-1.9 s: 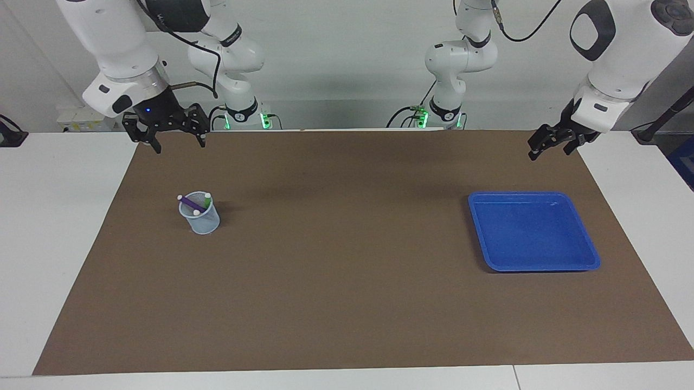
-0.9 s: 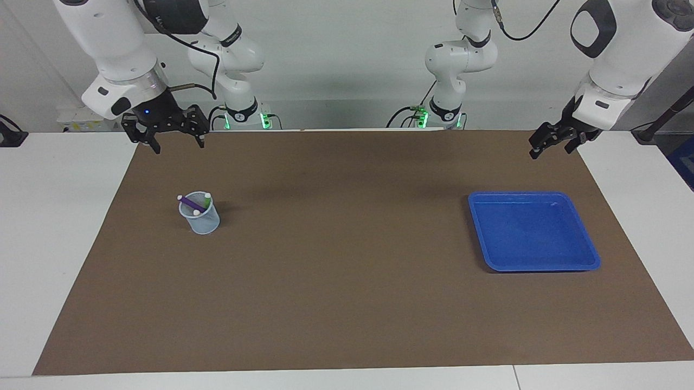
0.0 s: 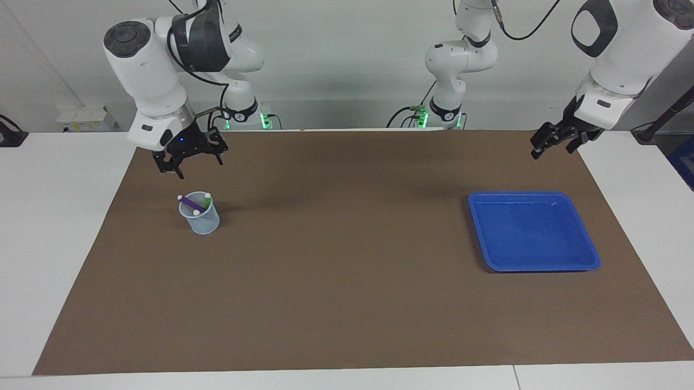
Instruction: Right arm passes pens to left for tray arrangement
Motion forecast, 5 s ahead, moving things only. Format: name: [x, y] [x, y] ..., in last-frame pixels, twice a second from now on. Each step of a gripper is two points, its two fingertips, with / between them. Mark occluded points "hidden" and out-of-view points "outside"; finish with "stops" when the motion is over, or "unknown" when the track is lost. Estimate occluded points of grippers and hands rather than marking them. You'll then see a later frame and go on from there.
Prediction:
green pen: [202, 210] [202, 210] [202, 210] [202, 210] [202, 210] [202, 210] [202, 210] [202, 210] [202, 210] [201, 208] [200, 191]
robot's left gripper: [537, 155]/[570, 149] [539, 152]/[572, 146] [534, 147]/[567, 142] [521, 143]/[553, 139] [505, 141]/[534, 138] [483, 154]/[504, 147] [464, 162]/[475, 152] [451, 167]/[452, 154] [437, 162]/[439, 150] [429, 146]/[436, 134] [430, 140]/[441, 132]
robot's right gripper: [183, 175]/[219, 163] [198, 189]/[225, 169] [210, 199]/[224, 173] [211, 209]/[217, 182] [208, 210]/[213, 186] [207, 211]/[212, 187] [207, 209]/[211, 190] [207, 209]/[211, 190] [208, 204]/[211, 195] [203, 203]/[204, 198] [197, 183]/[200, 178]

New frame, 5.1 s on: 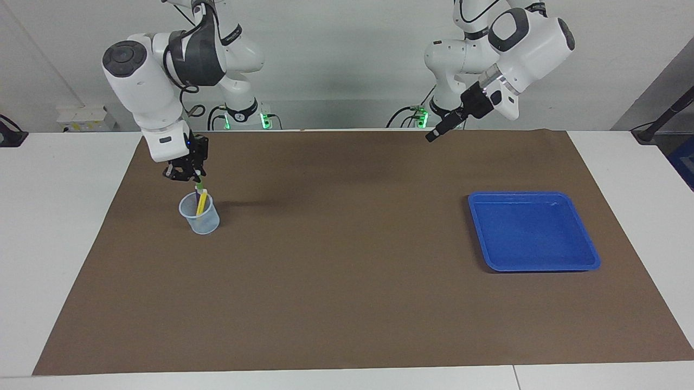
green pen: [200, 188] [235, 167] [296, 157] [348, 154] [372, 152] [394, 146] [393, 146] [395, 145] [396, 144] [398, 143] [418, 140]
robot's left gripper: [429, 139]/[439, 131] [441, 150]/[439, 136] [444, 154]/[435, 137] [417, 154]/[407, 135] [410, 161]/[392, 141] [400, 162]/[384, 144] [390, 159]/[384, 150] [395, 153]/[393, 149] [395, 151]/[393, 147] [397, 149]/[396, 145] [424, 146]/[426, 144]
robot's right gripper: [198, 180]/[202, 176] [229, 166]/[234, 163] [289, 159]/[294, 157] [345, 153]/[349, 152] [373, 146]/[377, 145] [380, 144]/[384, 144] [379, 144]/[384, 144] [381, 143]/[386, 142] [378, 144]/[387, 143] [350, 148]/[376, 143] [281, 156]/[311, 143]

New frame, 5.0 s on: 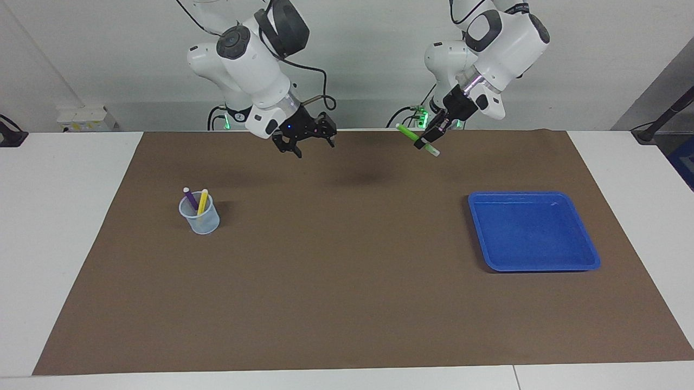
green pen: [418, 140] [447, 138] [489, 149] [493, 173] [495, 189] [493, 210] [495, 217] [496, 220] [499, 222] [504, 223] [514, 223]
purple pen: [196, 207] [196, 207] [196, 207] [196, 207] [196, 207] [196, 207] [196, 206] [200, 201] [221, 183] [253, 167] [298, 162]
robot's left gripper: [424, 146]/[426, 144] [468, 144]/[473, 143] [485, 154]/[490, 154] [491, 178]/[496, 178] [493, 194]/[498, 193] [491, 214]/[496, 213] [492, 222]/[497, 222] [494, 226]/[499, 226] [489, 226]/[503, 226] [486, 219]/[512, 216] [477, 213]/[498, 201]
robot's right gripper: [281, 156]/[312, 143] [213, 168]/[243, 149] [191, 189]/[217, 169] [177, 200]/[201, 181] [179, 202]/[198, 188] [181, 201]/[198, 189] [188, 197]/[194, 193] [189, 197]/[194, 193] [203, 184]/[209, 180] [250, 166]/[256, 163] [290, 159]/[296, 157]

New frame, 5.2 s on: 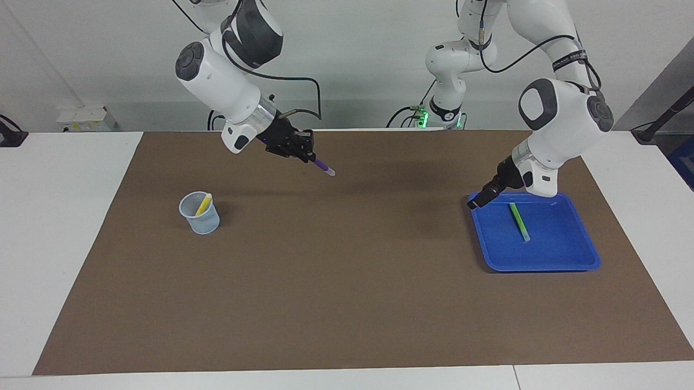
green pen: [519, 222] [533, 221] [542, 221] [562, 220] stops
purple pen: [318, 163] [351, 161] [359, 159] [381, 156] [381, 156] [381, 157] stops
robot's left gripper: [472, 207]/[488, 191] [462, 199]/[464, 175] [449, 191]/[439, 166] [422, 182]/[411, 157] [403, 178]/[393, 154] [393, 175]/[387, 160] [389, 173]/[384, 161] stops
robot's right gripper: [308, 160]/[313, 159] [344, 157]/[350, 157] [351, 155]/[356, 155] [371, 151]/[376, 151] [371, 152]/[376, 151] [371, 152]/[376, 152] [371, 153]/[376, 152] [370, 154]/[375, 154] [370, 154]/[375, 154] [370, 154]/[376, 154] [352, 151]/[378, 150]

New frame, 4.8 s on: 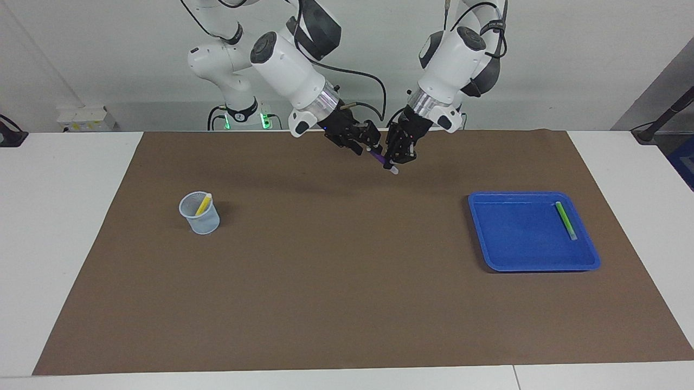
purple pen: [382, 160] [394, 160] [439, 159] [471, 161] [487, 170] [497, 181] [498, 194] [501, 210] [498, 218] [494, 219] [492, 219]
robot's left gripper: [386, 168]/[385, 164] [396, 169]/[395, 165] [439, 169]/[441, 165] [472, 167]/[475, 165] [489, 173]/[493, 172] [495, 189]/[500, 188] [497, 201]/[502, 199] [500, 218]/[504, 217] [500, 227]/[504, 226] [491, 223]/[496, 223] [489, 223]/[497, 222]
robot's right gripper: [363, 153]/[381, 152] [328, 156]/[358, 152] [276, 169]/[307, 155] [241, 184]/[265, 163] [208, 196]/[231, 174] [197, 197]/[218, 181] [201, 194]/[216, 185] [199, 194]/[218, 186] [202, 198]/[218, 192] stops

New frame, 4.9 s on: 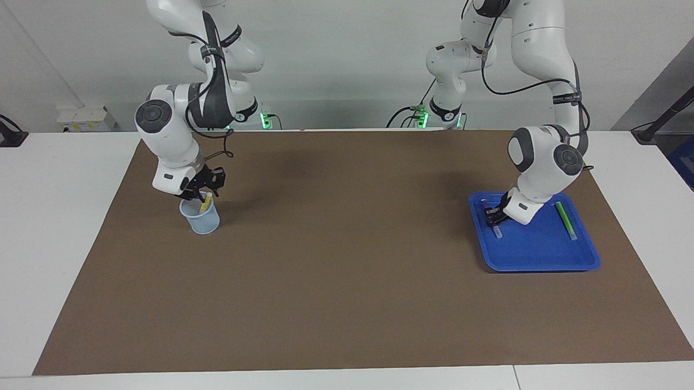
yellow pen: [204, 210] [207, 207] [206, 197] [215, 167] [260, 155] [325, 154] [371, 153] [391, 155] [400, 156] stops
robot's left gripper: [491, 224]/[496, 223] [481, 222]/[504, 218] [482, 221]/[507, 217] [483, 218]/[507, 211] [483, 200]/[503, 190] [477, 180]/[490, 164] [470, 175]/[467, 152] [448, 180]/[436, 155] [419, 177]/[405, 153] [408, 172]/[397, 151] [400, 166]/[397, 160]
robot's right gripper: [204, 200]/[217, 195] [205, 201]/[212, 198] [199, 194]/[206, 190] [203, 160]/[211, 156] [253, 151]/[260, 146] [326, 151]/[333, 148] [361, 145]/[367, 144] [383, 146]/[388, 144] [393, 149]/[398, 148] stops

